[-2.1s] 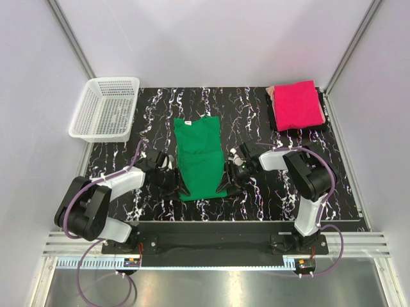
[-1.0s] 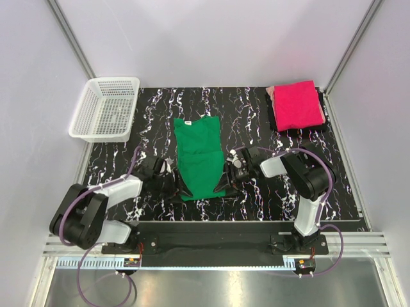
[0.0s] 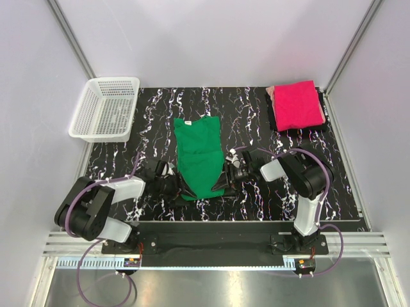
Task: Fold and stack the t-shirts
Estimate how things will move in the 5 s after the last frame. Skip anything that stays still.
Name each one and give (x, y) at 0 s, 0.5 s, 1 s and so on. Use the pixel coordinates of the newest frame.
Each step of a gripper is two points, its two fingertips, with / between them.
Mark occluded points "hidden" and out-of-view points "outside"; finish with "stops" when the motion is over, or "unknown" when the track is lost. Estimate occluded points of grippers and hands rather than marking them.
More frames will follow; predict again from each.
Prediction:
green t-shirt: (200, 159) (200, 159) (200, 158) (200, 158) (200, 156) (199, 150) (199, 141) (201, 135) (201, 133) (201, 130) (201, 127)
robot's left gripper: (188, 204)/(196, 197) (186, 201)/(192, 195) (184, 198)/(189, 193) (186, 195)/(187, 195) (185, 195)/(185, 195) (181, 182)/(181, 182) (183, 155)/(183, 155) (184, 137)/(184, 137) (185, 128)/(186, 128) (185, 128)/(185, 128) (185, 122)/(185, 122)
robot's right gripper: (212, 190)/(217, 194) (212, 190)/(216, 194) (212, 190)/(216, 194) (215, 193)/(215, 193) (216, 192)/(216, 192) (214, 177)/(215, 178) (216, 155)/(217, 155) (214, 133)/(215, 133) (214, 124)/(214, 125) (210, 120)/(210, 120) (207, 113)/(207, 113)

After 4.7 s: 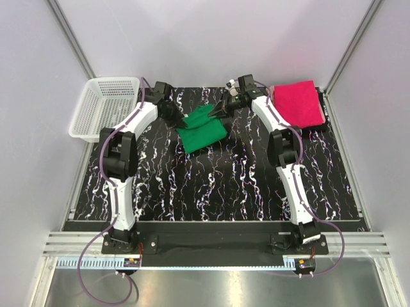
robot's left gripper: (185, 126)/(186, 126) (185, 123)/(185, 123) (182, 120)/(182, 120) (181, 124)/(181, 123) (176, 125)/(182, 121) (176, 124)/(182, 119) (186, 124)/(191, 121) (196, 134)/(196, 134) (196, 133)/(196, 133) (197, 134)/(197, 134) (197, 144)/(197, 144)
robot's right gripper: (209, 117)/(209, 117) (206, 112)/(206, 112) (204, 110)/(204, 110) (204, 111)/(206, 115) (204, 104)/(209, 116) (211, 81)/(215, 93) (215, 98)/(219, 108) (215, 117)/(215, 117) (216, 131)/(216, 131) (218, 131)/(218, 131) (216, 140)/(216, 140)

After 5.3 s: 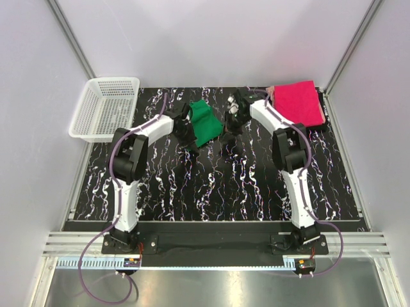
green t-shirt: (199, 125) (198, 125) (198, 125) (199, 126) (203, 136) (208, 150) (208, 153) (208, 155) (208, 155) (209, 158) (212, 166)
robot's left gripper: (197, 149)/(197, 149) (196, 137)/(196, 137) (195, 134)/(195, 134) (194, 139)/(194, 139) (196, 146)/(196, 146) (197, 166)/(197, 166) (195, 182)/(195, 182) (190, 167)/(203, 165) (188, 163)/(200, 161) (192, 164)/(198, 163) (193, 175)/(193, 175)
robot's right gripper: (220, 142)/(220, 142) (216, 111)/(216, 111) (215, 129)/(215, 129) (216, 131)/(216, 131) (218, 138)/(218, 138) (224, 160)/(224, 160) (227, 179)/(227, 179) (216, 158)/(223, 158) (222, 156)/(227, 156) (225, 162)/(225, 162) (229, 174)/(229, 174)

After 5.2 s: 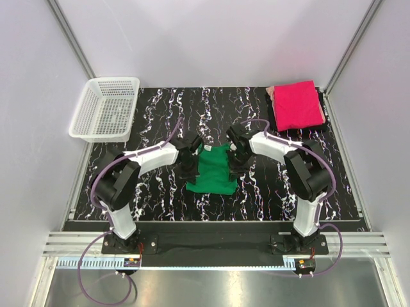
robot's left gripper: (195, 182)/(195, 182) (197, 191)/(197, 191) (200, 172)/(206, 171) (197, 160)/(199, 160) (196, 158)/(196, 158) (201, 159)/(201, 159) (204, 155)/(204, 155) (204, 156)/(204, 156) (201, 156)/(201, 156) (191, 161)/(191, 161) (190, 155)/(194, 154)
robot's right gripper: (231, 180)/(231, 180) (231, 187)/(231, 187) (231, 160)/(237, 160) (235, 171)/(235, 171) (230, 171)/(230, 171) (230, 169)/(230, 169) (235, 166)/(235, 166) (235, 168)/(235, 168) (238, 164)/(238, 164) (249, 152)/(249, 152) (245, 153)/(245, 153)

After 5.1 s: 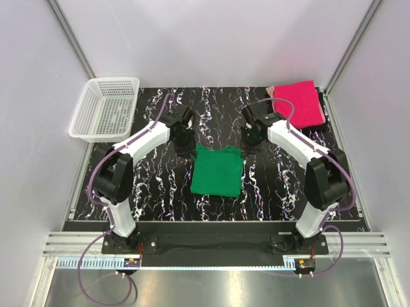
robot's left gripper: (191, 158)/(197, 157) (198, 175)/(204, 174) (195, 183)/(200, 183) (177, 172)/(193, 169) (169, 186)/(184, 179) (169, 191)/(181, 185) (169, 192)/(181, 186) (168, 195)/(180, 189) (168, 197)/(180, 191) (170, 196)/(182, 190) (172, 197)/(184, 192)
robot's right gripper: (242, 157)/(242, 157) (238, 182)/(238, 182) (240, 187)/(240, 187) (242, 167)/(254, 170) (240, 185)/(253, 191) (238, 188)/(251, 198) (234, 183)/(251, 193) (244, 171)/(255, 185) (240, 171)/(248, 186) (238, 176)/(245, 193) (235, 175)/(240, 195)

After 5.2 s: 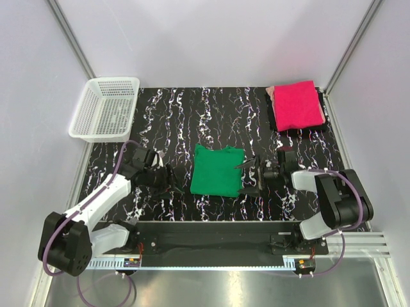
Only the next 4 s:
robot's left gripper: (173, 196)/(184, 191) (172, 196)/(183, 191) (172, 193)/(183, 189) (170, 196)/(181, 191) (170, 195)/(181, 190) (169, 195)/(180, 190) (170, 176)/(182, 170) (180, 177)/(190, 170) (189, 178)/(196, 171)
robot's right gripper: (234, 169)/(237, 190) (229, 160)/(239, 169) (230, 172)/(241, 177) (229, 173)/(242, 177) (232, 177)/(246, 183) (227, 173)/(239, 179) stops

